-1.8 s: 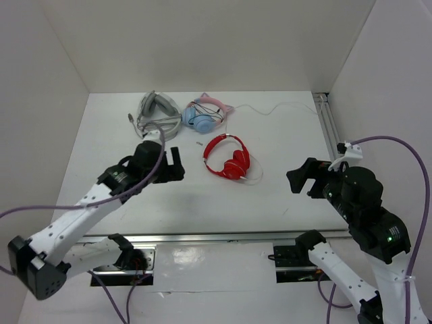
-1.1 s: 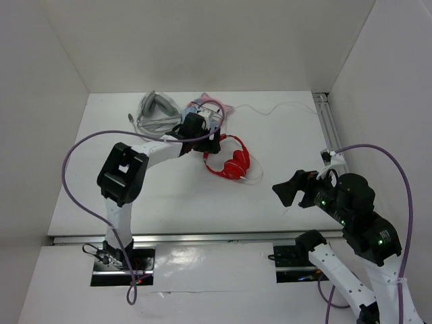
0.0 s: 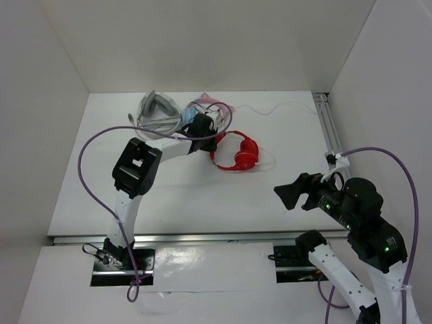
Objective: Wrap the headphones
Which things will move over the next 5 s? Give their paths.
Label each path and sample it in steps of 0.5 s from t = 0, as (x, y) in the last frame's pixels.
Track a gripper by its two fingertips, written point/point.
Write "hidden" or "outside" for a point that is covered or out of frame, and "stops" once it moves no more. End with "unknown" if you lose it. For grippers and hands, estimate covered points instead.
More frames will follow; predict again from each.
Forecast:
red headphones with white cable: (235, 151) (224, 144) (189, 141) (182, 139) (181, 139) (172, 139) (165, 135) (153, 131) (174, 136) (177, 144) (171, 139)
robot's left gripper: (214, 148)/(214, 148) (195, 138)/(195, 138) (148, 140)/(148, 140) (145, 136)/(145, 136) (145, 138)/(145, 138) (135, 138)/(135, 138) (128, 136)/(128, 136) (117, 135)/(117, 135) (145, 149)/(145, 149) (161, 168)/(161, 168) (162, 165)/(162, 165)
robot's right gripper: (275, 187)/(296, 182) (267, 187)/(284, 179) (245, 170)/(258, 164) (222, 172)/(232, 159) (220, 158)/(233, 146) (220, 166)/(226, 159) (216, 165)/(222, 159) (222, 162)/(223, 162) (220, 148)/(220, 148) (218, 161)/(218, 161) (196, 183)/(196, 183)

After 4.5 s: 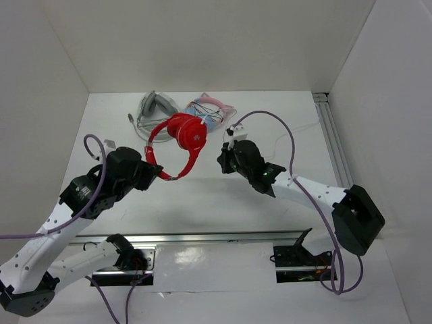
red headphones with white cable: (177, 144) (171, 139) (149, 138) (148, 140) (155, 143) (168, 155) (181, 163) (173, 174) (191, 194) (210, 232) (205, 229)
robot's left gripper: (160, 167)/(160, 167) (163, 165)/(163, 165) (142, 168)/(142, 168) (137, 168)/(137, 168) (139, 168)/(139, 168) (142, 173)/(142, 173) (154, 170)/(154, 170) (129, 178)/(129, 178) (167, 184)/(167, 184) (198, 204)/(198, 204) (194, 200)/(194, 200)
robot's right gripper: (218, 159)/(218, 159) (198, 182)/(198, 182) (184, 200)/(184, 200) (177, 217)/(177, 217) (165, 222)/(165, 222) (175, 221)/(175, 221) (183, 211)/(183, 211) (215, 176)/(215, 176) (234, 151)/(234, 151) stops

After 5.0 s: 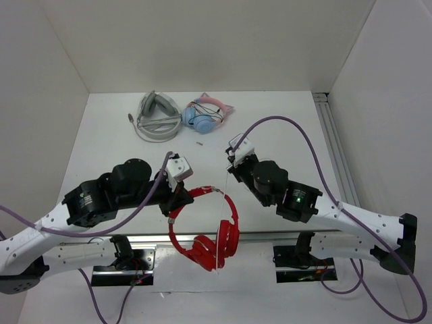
red headphones with white cable: (205, 229) (202, 225) (202, 194) (195, 163) (188, 143) (179, 125) (164, 107) (155, 103) (177, 134) (173, 166) (182, 178)
robot's left gripper: (194, 200)/(194, 200) (191, 191)/(191, 191) (181, 171)/(181, 171) (167, 154)/(167, 154) (157, 139)/(157, 139) (148, 132)/(148, 132) (126, 109)/(126, 109) (123, 109)/(123, 109) (145, 131)/(145, 131) (142, 160)/(142, 160) (152, 165)/(152, 165)
robot's right gripper: (231, 152)/(231, 152) (205, 168)/(205, 168) (192, 176)/(192, 176) (179, 189)/(179, 188) (173, 211)/(173, 209) (170, 228)/(170, 227) (174, 245)/(174, 245) (175, 240)/(175, 240) (178, 207)/(178, 207) (196, 171)/(196, 171) (195, 161)/(195, 161)

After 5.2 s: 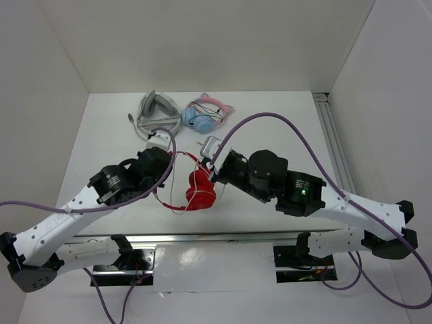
red headphones with white cable: (186, 182) (191, 200) (195, 202) (199, 189) (205, 165) (197, 141) (183, 129) (178, 130) (181, 149) (186, 168) (193, 182)
robot's left gripper: (157, 171)/(157, 171) (174, 191)/(174, 191) (171, 183)/(171, 183) (177, 172)/(177, 172) (173, 153)/(173, 153) (161, 139)/(161, 139) (148, 132)/(148, 132) (143, 137)/(143, 137) (145, 150)/(145, 150) (159, 166)/(159, 166) (171, 177)/(171, 177)
robot's right gripper: (202, 153)/(202, 153) (220, 130)/(220, 130) (222, 123)/(222, 123) (207, 145)/(207, 145) (190, 170)/(190, 169) (185, 182)/(185, 181) (177, 197)/(177, 197) (172, 217)/(172, 217) (174, 206)/(174, 206) (202, 182)/(202, 182) (220, 173)/(220, 173)

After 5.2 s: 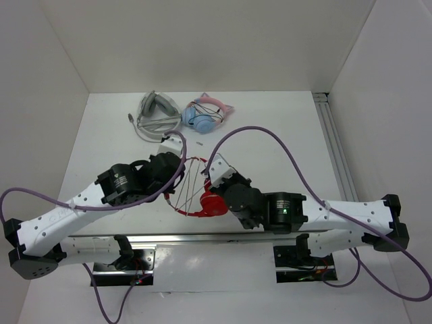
red headphones with white cable: (196, 188) (195, 194) (190, 204) (191, 208) (203, 208) (219, 202) (224, 194) (222, 196) (220, 191) (216, 189) (213, 190)
robot's left gripper: (170, 177)/(170, 177) (168, 182)/(168, 182) (165, 187)/(165, 187) (168, 186)/(168, 186) (187, 179)/(187, 179) (203, 178)/(203, 178) (201, 168)/(201, 168) (203, 165)/(203, 165) (200, 157)/(200, 157) (196, 155)/(196, 155) (195, 157)/(195, 157)
robot's right gripper: (223, 166)/(224, 166) (237, 145)/(240, 144) (230, 149)/(230, 149) (223, 156)/(223, 156) (209, 181)/(209, 181) (211, 176)/(211, 176) (211, 173)/(211, 173) (203, 177)/(203, 176) (204, 173)/(206, 167) (201, 178)/(212, 159) (200, 180)/(213, 158)

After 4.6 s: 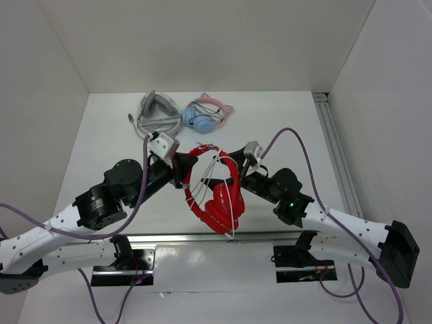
red headphones with white cable: (215, 190) (213, 190) (213, 177) (210, 160) (201, 145) (209, 146) (230, 136) (246, 136) (258, 128) stops
robot's left gripper: (196, 155)/(196, 155) (194, 156)/(194, 156) (188, 152)/(188, 152) (178, 145)/(178, 145) (168, 138)/(168, 138) (179, 143)/(179, 143) (202, 136)/(202, 136) (224, 136)/(224, 136) (235, 127)/(235, 127) (232, 127)/(240, 126) (229, 128)/(245, 123)
robot's right gripper: (201, 179)/(212, 158) (200, 179)/(213, 158) (203, 181)/(217, 162) (217, 174)/(236, 164) (254, 159)/(278, 165) (276, 156)/(297, 164) (286, 152)/(307, 160) (281, 159)/(303, 165) (279, 162)/(301, 167) (276, 164)/(298, 168) (277, 165)/(298, 169)

